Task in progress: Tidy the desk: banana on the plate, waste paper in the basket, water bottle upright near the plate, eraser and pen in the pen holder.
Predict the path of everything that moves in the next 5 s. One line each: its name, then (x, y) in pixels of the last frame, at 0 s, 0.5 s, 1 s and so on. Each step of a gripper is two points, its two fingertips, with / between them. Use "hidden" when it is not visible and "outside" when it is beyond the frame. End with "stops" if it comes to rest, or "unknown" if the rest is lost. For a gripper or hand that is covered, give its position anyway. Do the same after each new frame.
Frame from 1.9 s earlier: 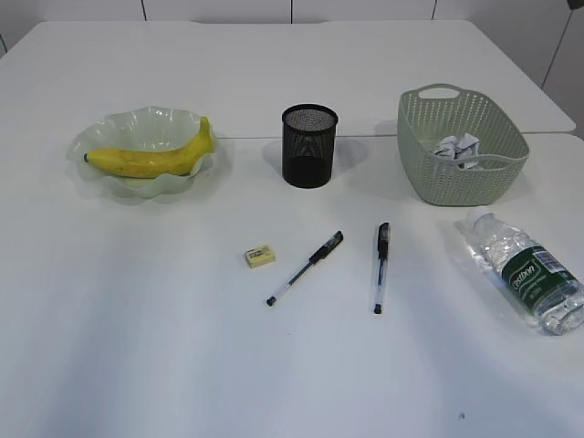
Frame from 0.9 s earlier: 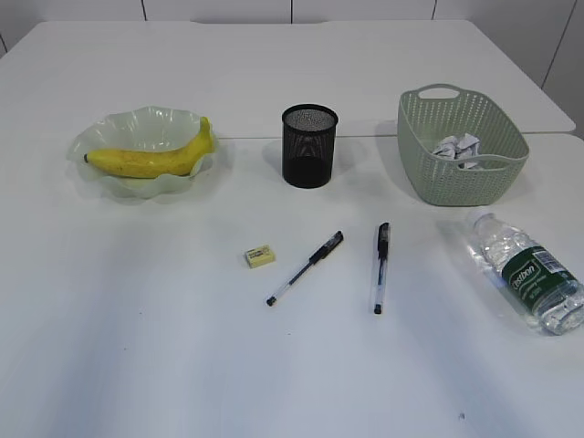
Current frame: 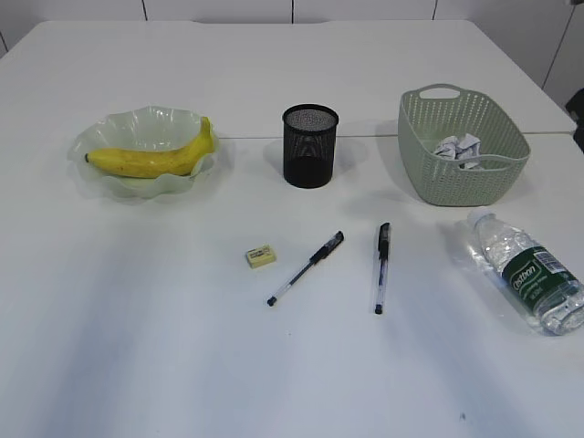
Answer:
robot's right gripper: (582, 143)/outside (568, 162)/outside (531, 210)/outside (488, 195)/(535, 175) (478, 214)/(521, 193) (484, 219)/(528, 198) (482, 247)/(525, 226) (486, 245)/(528, 224) (483, 261)/(524, 240) (480, 266)/(521, 244) (486, 265)/(515, 250)

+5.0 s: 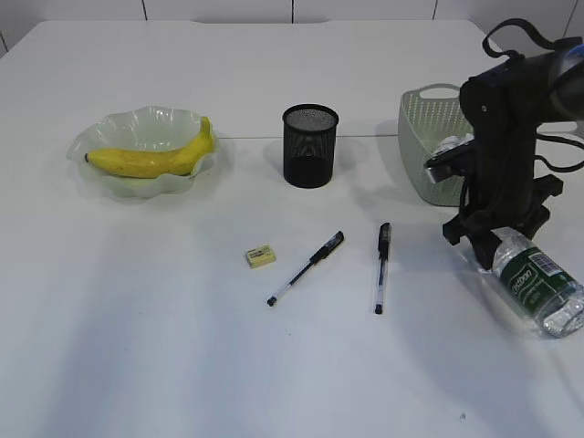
clear water bottle with green label: (530, 276) (522, 277) (476, 216) (431, 155) (377, 87) (338, 45) (323, 32) (307, 19) (291, 11) (276, 8) (274, 10)
robot's right gripper: (486, 265)/(514, 250) (478, 265)/(504, 254) (446, 226)/(473, 219) (399, 160)/(424, 158) (338, 49)/(360, 52) outside outside outside outside outside outside

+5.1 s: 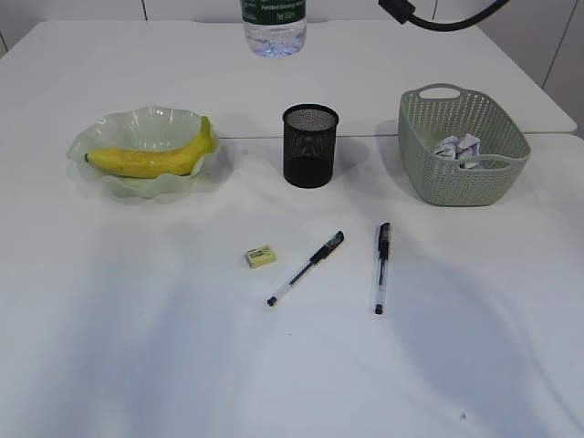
clear water bottle with green label: (274, 10) (282, 16) (279, 16) (271, 17) (271, 17) (270, 17) (262, 14) (251, 10) (238, 4) stops
robot's left gripper: outside outside outside outside outside/(0, 147) (8, 162)/(28, 176) (35, 138)/(55, 150) (47, 105)/(75, 123) (49, 69)/(81, 93) outside/(98, 12) outside/(150, 10)

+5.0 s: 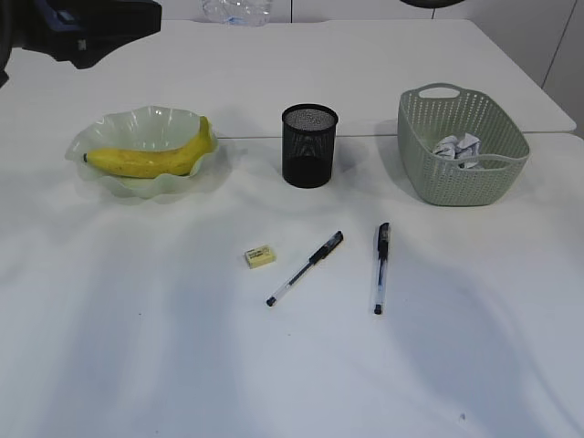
clear water bottle with green label: (237, 4) (243, 5) (244, 7) (210, 9) (187, 11) (186, 11) (182, 11) (178, 11) stops
robot's left gripper: outside/(147, 11) outside outside outside outside outside outside outside outside outside outside

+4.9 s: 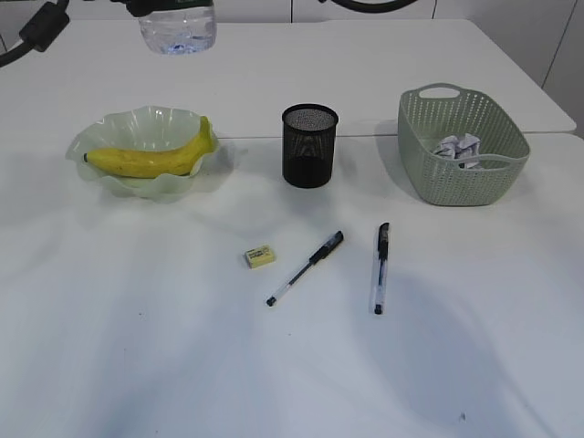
clear water bottle with green label: (177, 11) (175, 10) (175, 10) (175, 10) (174, 11) (172, 12) (170, 14) (168, 16) (159, 14) (145, 11) (130, 10)

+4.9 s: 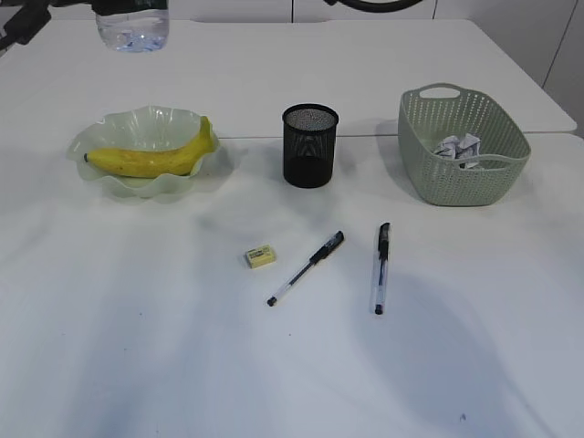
clear water bottle with green label: (131, 10) (125, 10) (118, 10) (114, 10) (91, 6) (52, 4) (18, 9) (3, 37) (10, 67) (22, 76) (31, 87)
robot's left gripper: outside outside outside outside outside outside outside outside (2, 38)/(37, 59) (6, 36)/(41, 57) (32, 72)/(60, 96)

